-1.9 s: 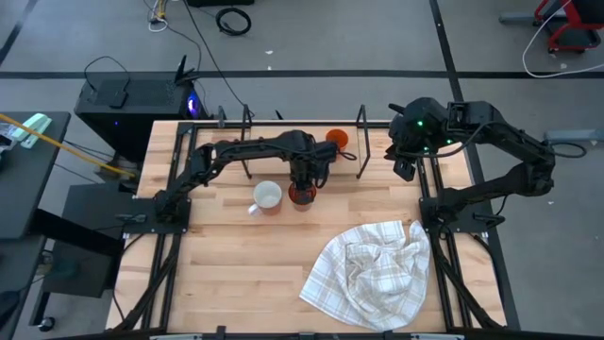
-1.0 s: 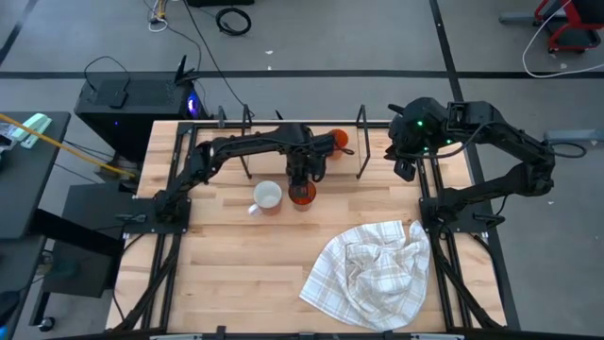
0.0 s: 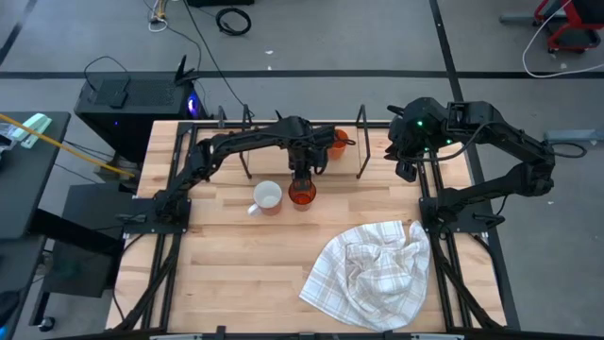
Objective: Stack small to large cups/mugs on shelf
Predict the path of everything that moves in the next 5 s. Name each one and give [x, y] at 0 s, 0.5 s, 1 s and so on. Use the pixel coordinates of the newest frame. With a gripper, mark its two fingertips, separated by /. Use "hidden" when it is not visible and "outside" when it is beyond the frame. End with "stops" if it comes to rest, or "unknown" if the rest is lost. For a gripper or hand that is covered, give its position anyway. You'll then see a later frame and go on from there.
amber textured glass: [302, 195] [302, 195] [301, 195] [299, 189] [294, 159] [298, 134] [300, 138] [302, 143] stops
robot's left gripper: [303, 176]/[303, 181] [303, 180]/[303, 185] [302, 182]/[303, 184] [295, 182]/[296, 183] [291, 148]/[291, 149] [292, 123]/[292, 123] [298, 129]/[298, 130] [296, 131]/[297, 132] [297, 135]/[297, 135] stops

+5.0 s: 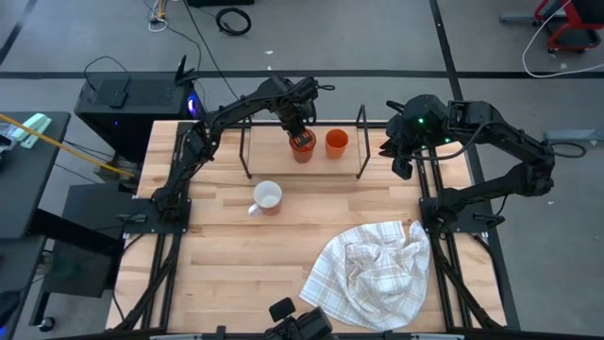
robot's left gripper: [297, 134]/[298, 136] [299, 131]/[301, 134] [279, 123]/[283, 126] [273, 139]/[275, 142] [257, 179]/[260, 182] [252, 186]/[255, 189] [246, 188]/[249, 189] [253, 191]/[256, 190] stops

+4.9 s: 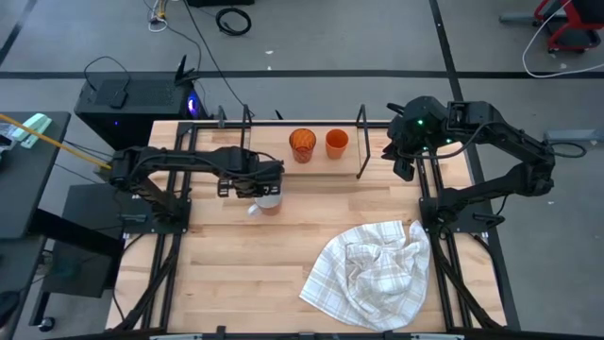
pink and white mug: [267, 198] [267, 198] [267, 198] [267, 198] [268, 197] [266, 185] [265, 173] [263, 162] [263, 154] [263, 147] [264, 145]
robot's left gripper: [254, 194]/[256, 194] [266, 201]/[266, 201] [270, 203]/[272, 206] [268, 201]/[272, 206] [272, 204]/[276, 208] [276, 204]/[279, 207] [275, 195]/[276, 196] [271, 153]/[272, 153] [282, 145]/[283, 145] stops

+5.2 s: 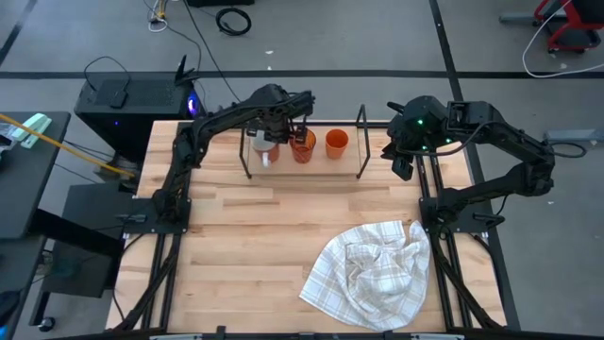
robot's left gripper: [277, 142]/[278, 142] [279, 142]/[280, 142] [279, 142]/[280, 142] [278, 141]/[282, 142] [289, 128]/[293, 129] [282, 130]/[287, 132] [253, 164]/[254, 170] [226, 155]/[226, 162] [253, 184]/[252, 191] [257, 184]/[256, 190] [201, 159]/[199, 164]
robot's right gripper: [381, 158]/[382, 153] [381, 158]/[382, 152] [381, 158]/[382, 152] [381, 158]/[382, 152] [381, 158]/[382, 153] [381, 158]/[382, 153] [387, 164]/[389, 160] [415, 157]/[411, 151] [432, 172]/[425, 165] [452, 176]/[445, 169] [491, 154]/[484, 148]

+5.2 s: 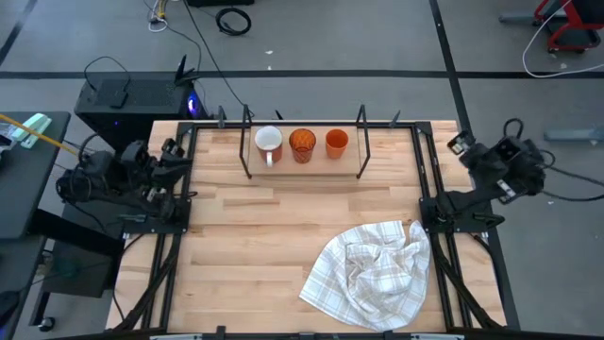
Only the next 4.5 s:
robot's left gripper: [194, 161]/[192, 167] [191, 166]/[188, 172] [220, 185]/[218, 190] [235, 199]/[235, 204] stops
robot's right gripper: [480, 160]/[473, 154] [467, 170]/[460, 164] [426, 191]/[421, 186] [386, 218]/[383, 212] stops

